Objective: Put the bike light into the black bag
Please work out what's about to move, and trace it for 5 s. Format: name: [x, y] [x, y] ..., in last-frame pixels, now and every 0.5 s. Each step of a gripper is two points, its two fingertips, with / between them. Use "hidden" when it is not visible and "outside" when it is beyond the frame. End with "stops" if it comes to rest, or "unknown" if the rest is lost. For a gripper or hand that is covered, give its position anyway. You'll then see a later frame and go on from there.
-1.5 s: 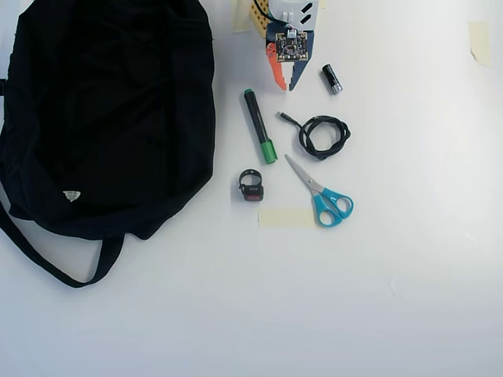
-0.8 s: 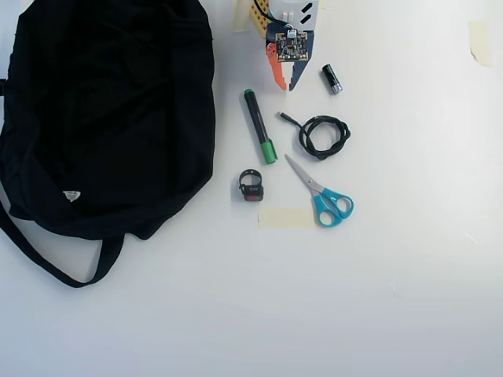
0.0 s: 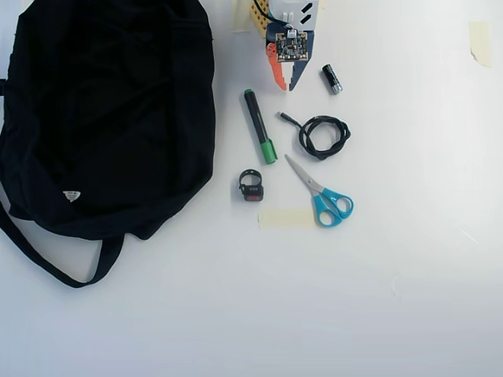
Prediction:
gripper: [283, 90]/[283, 90] [284, 90]/[284, 90] [289, 98]/[290, 98] [319, 118]/[319, 118] [350, 172]/[350, 171] [347, 228]/[348, 227] [331, 233]/[332, 233] [292, 213]/[292, 213] [255, 177]/[255, 177] [262, 165]/[262, 165] [260, 180]/[260, 180]

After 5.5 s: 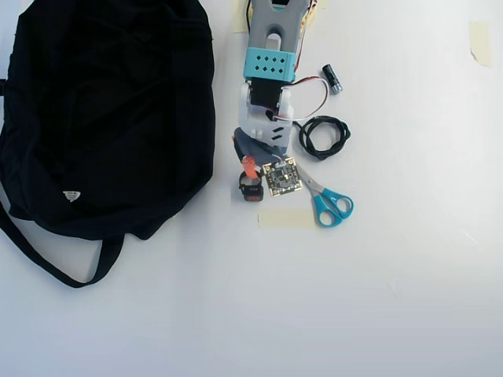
gripper: [256, 189]/[258, 190] [252, 189]/[271, 200] [250, 185]/[272, 199] [242, 187]/[263, 201] [242, 189]/[260, 200] [243, 197]/[260, 208] [247, 197]/[264, 208] [251, 199]/[268, 209] [252, 199]/[253, 200] [255, 196]/[256, 197] [269, 164]/[269, 164]

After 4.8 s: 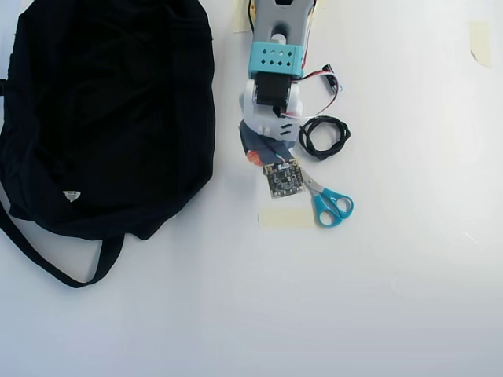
black bike light with strap: hidden [292, 115] [281, 98] [250, 80] [190, 61] [130, 42] [110, 60] [114, 88] stops
gripper: [263, 177]/[263, 178] [277, 134]/[278, 135] [274, 112]/[274, 112] [248, 101]/[249, 101] [198, 97]/[198, 98] [113, 53]/[113, 54] [83, 26]/[67, 48] [293, 136]/[294, 137] [297, 92]/[297, 92] [289, 90]/[289, 90] [286, 89]/[286, 89]

